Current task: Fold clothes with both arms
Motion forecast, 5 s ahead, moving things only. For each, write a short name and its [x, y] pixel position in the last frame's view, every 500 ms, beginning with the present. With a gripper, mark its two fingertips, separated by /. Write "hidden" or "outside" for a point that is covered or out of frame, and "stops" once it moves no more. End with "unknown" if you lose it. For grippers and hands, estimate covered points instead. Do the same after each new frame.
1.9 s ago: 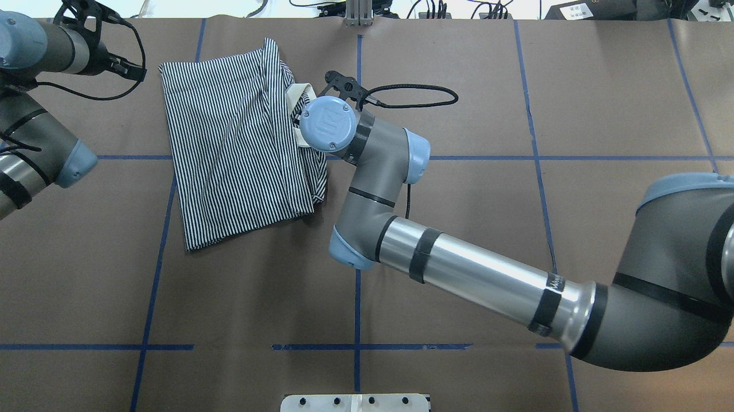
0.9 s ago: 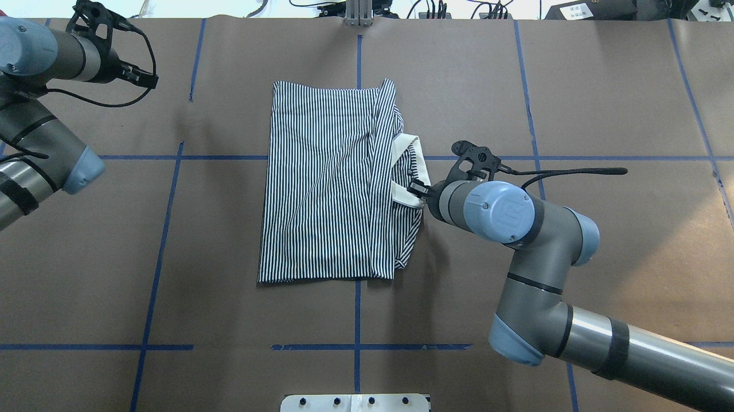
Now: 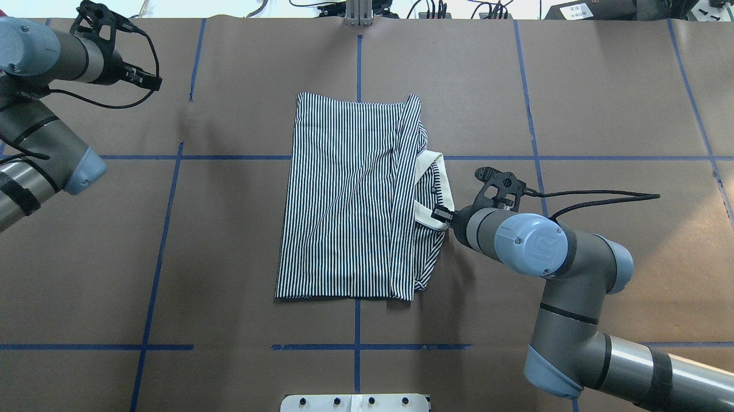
robot's right gripper: [446, 217]/[448, 218] [442, 214]/[455, 218] [432, 224]/[476, 229] [401, 251]/[447, 249] [385, 268]/[417, 264] [388, 280]/[407, 275] [394, 290]/[410, 283] [392, 295]/[408, 288] [391, 297]/[407, 290] stops

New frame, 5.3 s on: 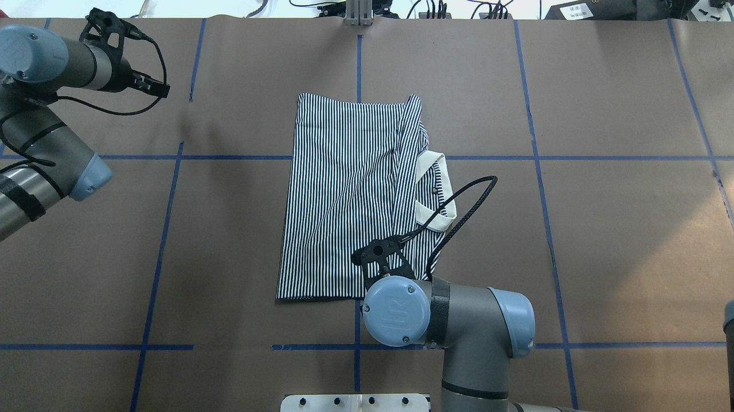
robot's right gripper: [390, 301]/[411, 292] [399, 289]/[400, 289] [412, 283]/[413, 283] [435, 304]/[436, 304] [422, 317]/[447, 312] [404, 281]/[449, 270] [394, 230]/[437, 220] [401, 233]/[442, 223] [409, 236]/[450, 224] [435, 221]/[474, 208] [471, 204]/[510, 189]

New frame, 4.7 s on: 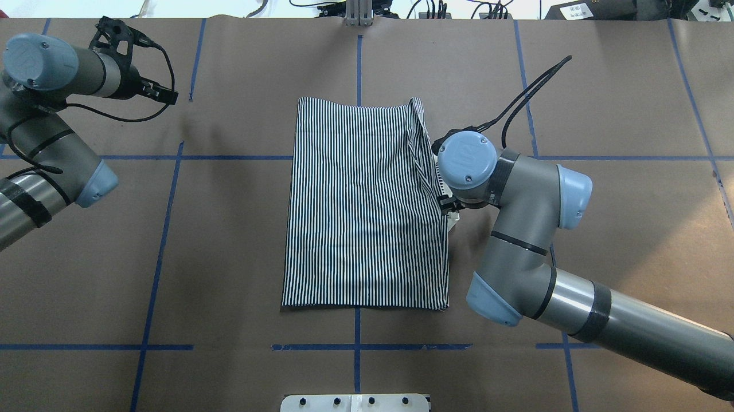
robot's left gripper: [139, 80]/[175, 96] [141, 81]/[177, 96] [143, 80]/[179, 96] [144, 82]/[180, 97] [146, 84]/[182, 100] [147, 84]/[183, 100] [161, 88]/[197, 99] [198, 129]/[234, 132] [236, 203]/[275, 197] [270, 279]/[310, 267] [284, 293]/[308, 283]
robot's right gripper: [457, 210]/[496, 195] [463, 197]/[503, 182] [398, 167]/[439, 159] [399, 157]/[438, 148] [426, 155]/[464, 143] [471, 143]/[509, 126] [463, 145]/[504, 132] [447, 177]/[488, 178] [441, 189]/[482, 200] stops

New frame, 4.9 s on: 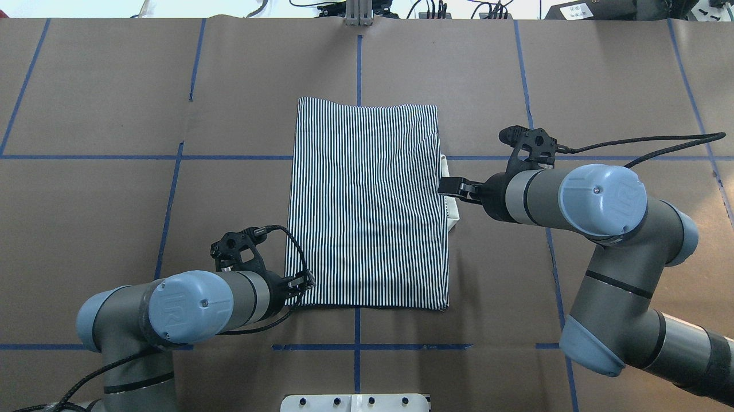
robot's left gripper: [281, 293]/[310, 282] [281, 294]/[305, 284] [280, 296]/[304, 286] [282, 299]/[306, 289] [287, 299]/[303, 293] [296, 295]/[297, 295] [298, 294]/[299, 294] stops
robot's right gripper: [442, 190]/[482, 201] [442, 190]/[482, 202] [443, 190]/[483, 201] [443, 190]/[483, 202] [443, 190]/[483, 202] [440, 193]/[480, 205] [407, 214]/[445, 234] [406, 249]/[429, 267] [409, 269]/[433, 287] [410, 272]/[432, 289] [410, 279]/[431, 294]

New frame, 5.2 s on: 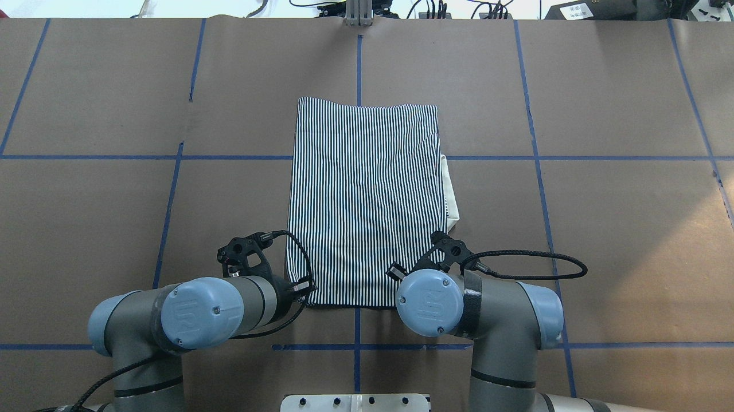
striped shirt with white collar: [367, 206] [369, 208] [369, 216] [367, 228] [364, 232] [360, 227] [359, 224] stops
robot's left gripper: [300, 290]/[301, 290] [300, 290]/[301, 290] [302, 290]/[303, 289] [302, 289]/[303, 289] [272, 307]/[274, 306] [270, 256]/[271, 256] [268, 204]/[269, 204] [275, 189]/[276, 189] [280, 188]/[281, 188] [281, 189]/[283, 189] [259, 176]/[289, 176]
robot's right gripper: [410, 281]/[430, 296] [419, 287]/[422, 290] [418, 282]/[420, 283] [419, 277]/[421, 279] [425, 296]/[428, 298] [424, 281]/[427, 283] [405, 224]/[407, 226] [399, 192]/[401, 194] [397, 183]/[399, 185] [399, 183]/[401, 184] [382, 176]/[404, 186]

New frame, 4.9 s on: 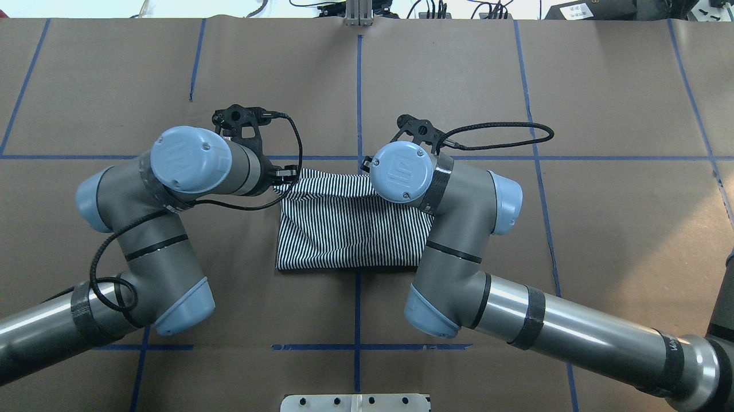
robot's left gripper: [266, 181]/[289, 179] [240, 172]/[284, 173] [239, 172]/[283, 173] [239, 172]/[283, 173] [239, 172]/[283, 173] [239, 173]/[283, 174] [254, 187]/[296, 185] [274, 198]/[314, 195] [272, 197]/[312, 194] [256, 172]/[295, 172] [240, 137]/[278, 138]
robot's right gripper: [388, 178]/[404, 186] [359, 186]/[399, 199] [354, 210]/[395, 214] [354, 207]/[395, 208] [362, 173]/[401, 174] [386, 132]/[426, 133] [383, 130]/[424, 132] [391, 136]/[432, 137] [393, 137]/[434, 138] [396, 139]/[437, 140] [398, 140]/[439, 141]

